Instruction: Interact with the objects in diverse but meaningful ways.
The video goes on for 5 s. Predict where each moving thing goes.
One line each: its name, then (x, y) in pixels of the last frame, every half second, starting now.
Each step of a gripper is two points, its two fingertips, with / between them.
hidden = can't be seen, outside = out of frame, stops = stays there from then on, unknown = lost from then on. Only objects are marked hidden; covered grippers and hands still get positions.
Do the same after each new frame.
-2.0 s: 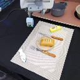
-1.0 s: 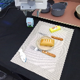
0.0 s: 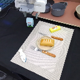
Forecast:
light blue milk carton: (30, 22) (30, 22) (30, 22) (30, 22) (30, 22) (30, 22) (30, 22) (30, 17) (28, 16) (28, 20) (29, 23)
gripper: (25, 14)/(35, 15) (24, 15)/(34, 16) (23, 16)/(33, 17) (24, 17)/(33, 18) (25, 18)/(33, 20) (24, 19)/(33, 21) (26, 19)/(31, 21) (26, 14)/(32, 16) (23, 13)/(30, 14) (23, 17)/(30, 19) (24, 19)/(31, 21)

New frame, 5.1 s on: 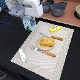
light blue milk carton: (30, 23) (30, 28) (31, 39) (32, 49) (32, 55) (33, 58) (34, 59) stops
gripper: (24, 20)/(31, 22) (25, 25)/(32, 27) (26, 35)/(33, 38) (28, 44)/(34, 48) (27, 50)/(33, 55) (29, 53)/(34, 58) (28, 55)/(37, 62) (29, 53)/(40, 62) (33, 49)/(45, 58) (37, 44)/(52, 49) (40, 39)/(55, 37)

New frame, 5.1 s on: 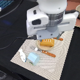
gripper: (42, 38)/(56, 35) (50, 30)/(63, 26) (55, 24)/(66, 18) (59, 25)/(62, 16) (55, 31)/(58, 22) (52, 35)/(56, 25) (51, 38)/(54, 29) (49, 43)/(52, 34) (48, 46)/(51, 38) (47, 46)/(50, 40) (49, 46)/(50, 41)

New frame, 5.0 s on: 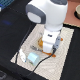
toy bread loaf: (47, 43) (48, 33) (50, 22) (51, 14) (48, 14) (43, 19) (38, 23) (39, 23) (43, 23) (43, 25) (42, 26)
gripper: (49, 46)/(50, 41) (58, 33)/(59, 27) (58, 19)/(59, 14) (55, 14)/(55, 10) (51, 15)/(51, 11) (45, 20)/(45, 16) (39, 24)/(39, 20) (41, 24)/(42, 20) (45, 23)/(46, 19) (44, 26)/(45, 22) (46, 24)/(48, 17)

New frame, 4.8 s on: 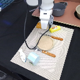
gripper: (45, 26)/(46, 20) (48, 17)/(49, 11) (49, 14)/(54, 8) (50, 18)/(57, 12) (53, 20)/(58, 13) (54, 22)/(58, 15) (56, 25)/(56, 17) (55, 26)/(55, 19) (54, 28)/(53, 21) (54, 29)/(52, 22) (54, 30)/(52, 23)

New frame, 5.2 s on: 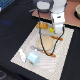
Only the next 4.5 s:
yellow butter block: (55, 29) (55, 29) (56, 31) (57, 28) (58, 20) (53, 19) (49, 23) (44, 27) (38, 32) (31, 37)
gripper: (55, 31)/(53, 23) (54, 32)/(52, 25) (54, 32)/(53, 29) (56, 29)/(56, 26) (57, 19)/(55, 16) (52, 19)/(51, 16) (47, 22)/(46, 19) (42, 28)/(41, 24) (35, 33)/(35, 29) (29, 37)/(30, 33)

